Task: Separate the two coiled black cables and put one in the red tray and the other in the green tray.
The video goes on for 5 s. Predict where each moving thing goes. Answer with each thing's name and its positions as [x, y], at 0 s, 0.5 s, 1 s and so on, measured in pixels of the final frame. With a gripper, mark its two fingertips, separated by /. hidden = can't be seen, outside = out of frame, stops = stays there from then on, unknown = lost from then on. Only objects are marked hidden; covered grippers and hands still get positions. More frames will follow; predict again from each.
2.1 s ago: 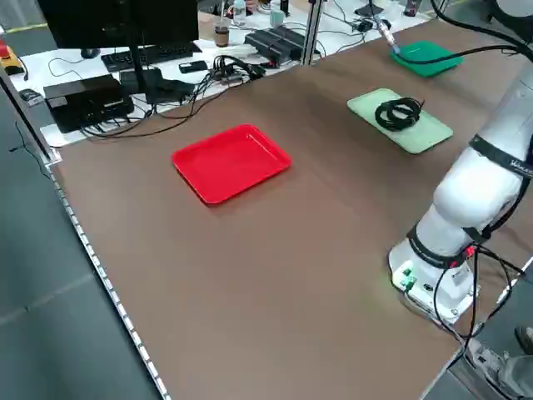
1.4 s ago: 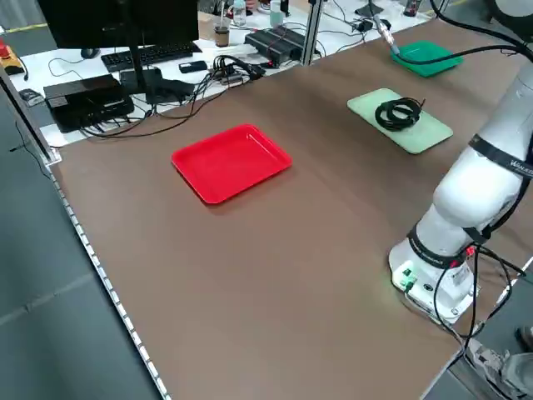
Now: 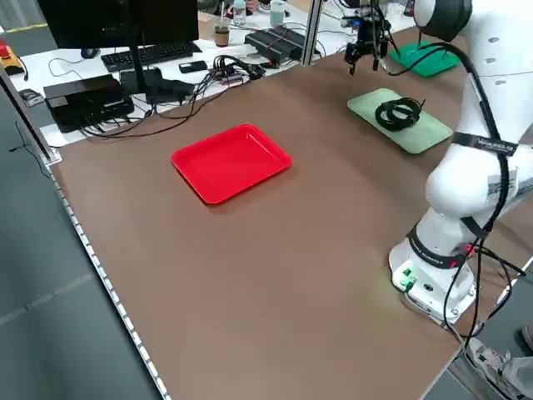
large coiled black cable: [396, 116] [396, 116] [396, 116] [396, 115] [395, 111] [394, 104] [397, 87] [405, 75] [414, 63] [422, 52] [422, 52]
small coiled black cable: [406, 108] [406, 108] [406, 108] [405, 108] [404, 105] [402, 100] [403, 86] [413, 72] [422, 58] [430, 47] [430, 47]
black robot gripper: [352, 74]/[375, 70] [361, 89]/[383, 85] [370, 104]/[391, 100] [378, 115]/[396, 111] [381, 108]/[393, 105] [383, 98]/[390, 96] [385, 78]/[392, 76] [393, 66]/[400, 65] [401, 55]/[408, 53] [407, 46]/[414, 44] [407, 45]/[414, 43]

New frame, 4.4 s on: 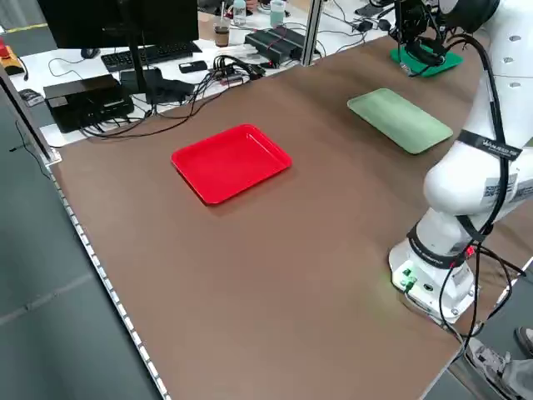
large coiled black cable: [421, 53] [422, 52] [423, 51] [418, 52] [406, 54] [393, 57] [342, 83] [292, 109] [254, 131] [237, 148] [227, 159]
small coiled black cable: [430, 47] [430, 47] [430, 47] [433, 47] [439, 45] [445, 43] [437, 48] [430, 54] [425, 57] stops
black robot gripper: [407, 46]/[414, 44] [407, 45]/[414, 44] [407, 45]/[414, 43] [402, 44]/[409, 42] [390, 42]/[397, 41] [379, 41]/[386, 39] [328, 66]/[334, 64] [276, 91]/[283, 89] [237, 109]/[247, 107] [216, 117]/[235, 115] [214, 98]/[241, 94]

